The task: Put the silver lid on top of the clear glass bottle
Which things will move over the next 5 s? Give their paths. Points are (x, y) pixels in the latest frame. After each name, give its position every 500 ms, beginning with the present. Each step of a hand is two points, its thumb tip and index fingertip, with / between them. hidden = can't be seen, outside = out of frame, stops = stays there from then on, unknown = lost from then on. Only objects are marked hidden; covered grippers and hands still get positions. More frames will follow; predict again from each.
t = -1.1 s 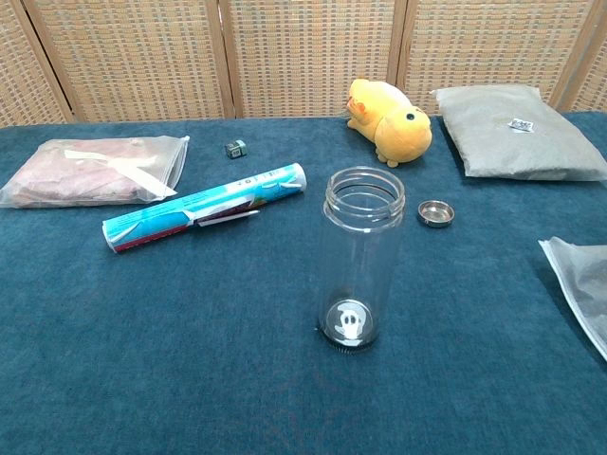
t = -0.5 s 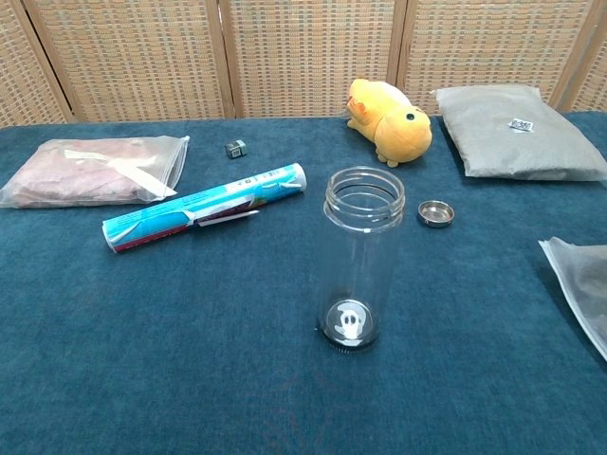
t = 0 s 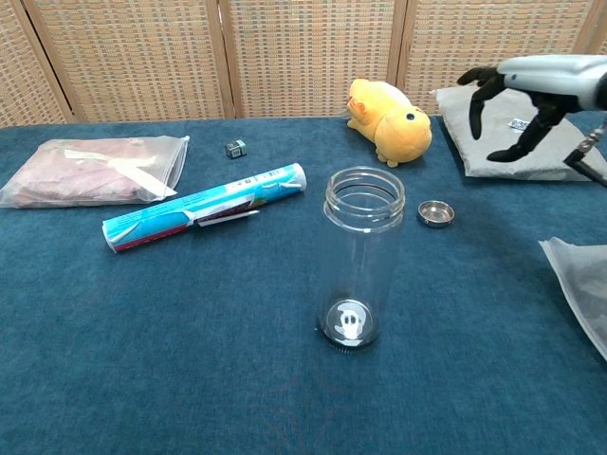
silver metal lid: (436, 213) (436, 213) (436, 213) (436, 213) (436, 213) (432, 197) (440, 137) (448, 111) (423, 156) (387, 178) (366, 187)
black and silver robot hand: (489, 157)/(476, 136) (438, 193)/(429, 177) (429, 205)/(422, 194) (433, 209)/(428, 200) (441, 211)/(436, 203) (432, 190)/(430, 188) (443, 123)/(439, 120) (451, 89)/(447, 86) (425, 134)/(418, 132) (391, 158)/(385, 155) (368, 167)/(362, 165)

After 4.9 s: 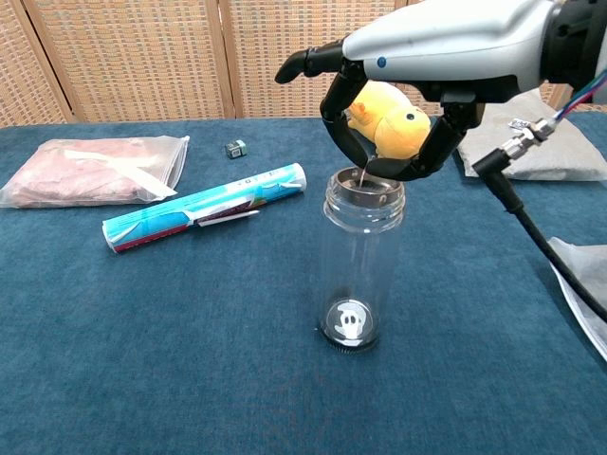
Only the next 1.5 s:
silver metal lid: (367, 187) (364, 190) (364, 203) (364, 203)
black and silver robot hand: (370, 167)/(364, 165) (361, 170)/(356, 167) (390, 191)/(266, 86) (461, 129)/(341, 0)

